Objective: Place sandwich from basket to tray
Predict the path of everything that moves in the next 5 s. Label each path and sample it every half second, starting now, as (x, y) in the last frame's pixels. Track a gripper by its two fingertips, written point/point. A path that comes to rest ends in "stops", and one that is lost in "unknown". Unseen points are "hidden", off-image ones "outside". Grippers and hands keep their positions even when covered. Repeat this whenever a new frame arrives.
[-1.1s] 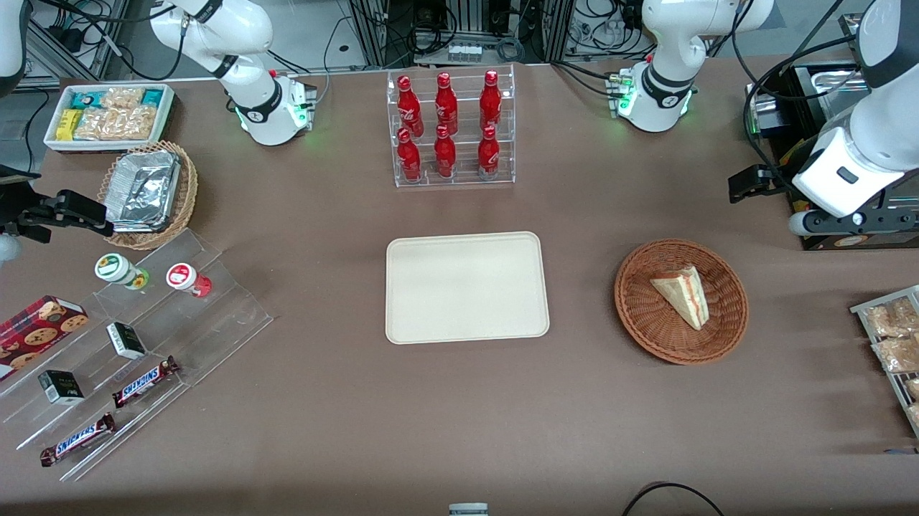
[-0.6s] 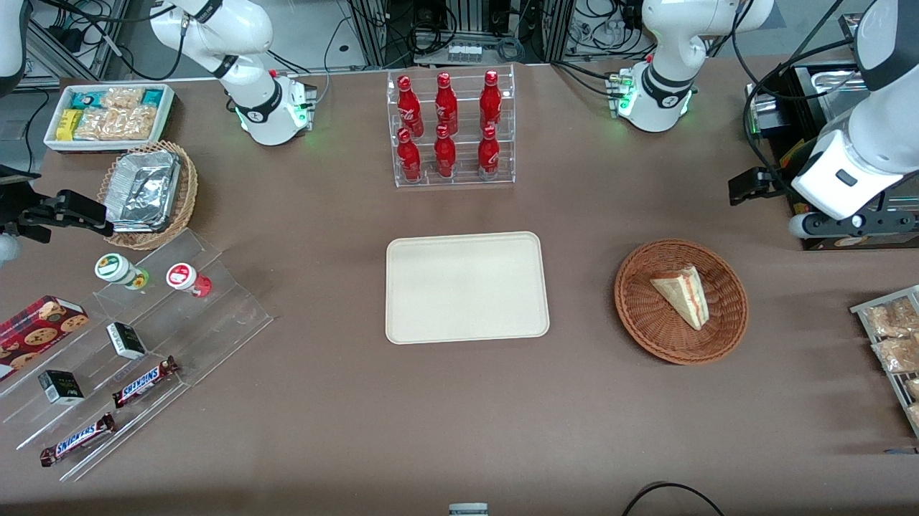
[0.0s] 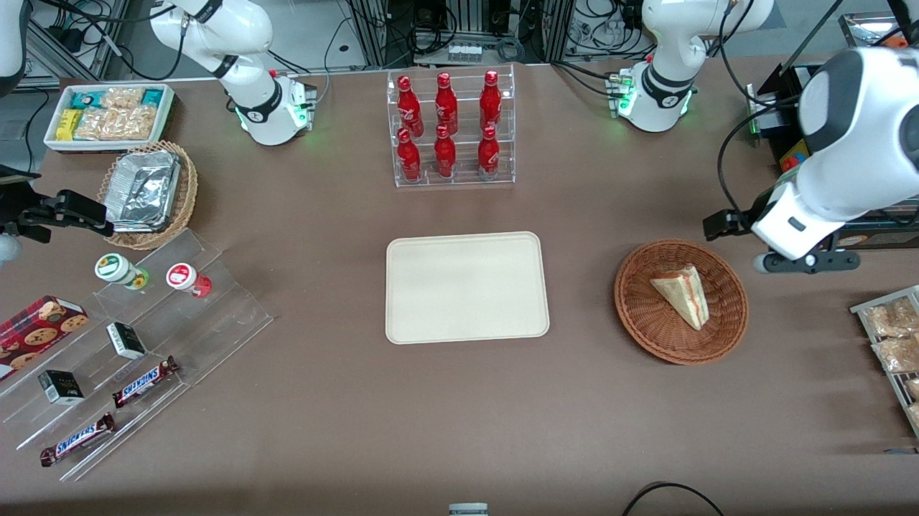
triangular sandwich: (685, 294) (685, 294) (685, 294) (685, 294) (685, 294) (685, 294) (685, 294) (685, 289) (634, 288) (567, 290) (503, 289)
gripper: (709, 236)/(760, 234) (696, 261)/(743, 257) (688, 272)/(730, 264) (683, 284)/(717, 266) (679, 295)/(707, 271) (673, 299)/(700, 276) (675, 291)/(687, 281) (680, 282)/(688, 276) (635, 274)/(641, 271) (560, 271)/(567, 269) (497, 273)/(504, 273)

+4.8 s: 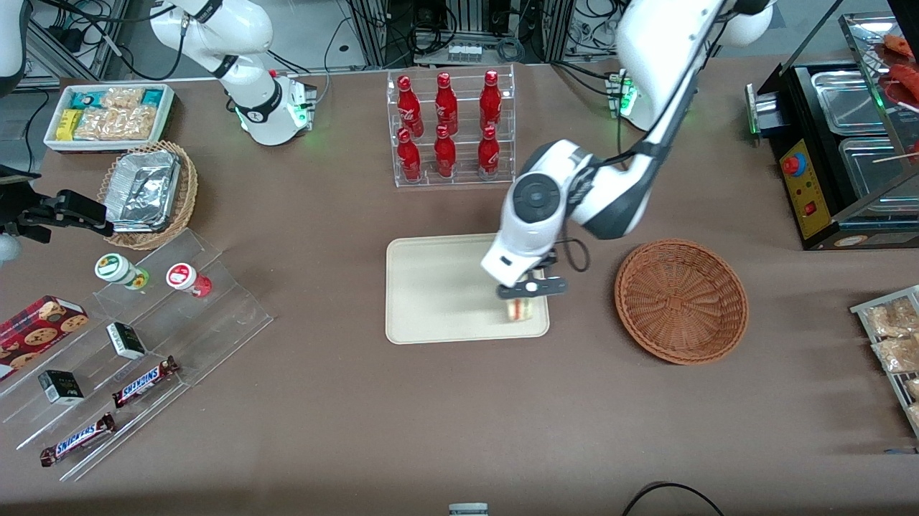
triangular sandwich: (517, 290) (480, 287) (472, 288) (468, 287) stops
gripper: (517, 273)/(524, 272) (477, 273)/(484, 272) (469, 275)/(476, 275) (469, 275)/(475, 274) (452, 270)/(477, 267) (445, 274)/(484, 269) (458, 271)/(501, 268) (520, 286)/(567, 283) (575, 279)/(623, 280) (632, 259)/(680, 261) (697, 222)/(748, 224)

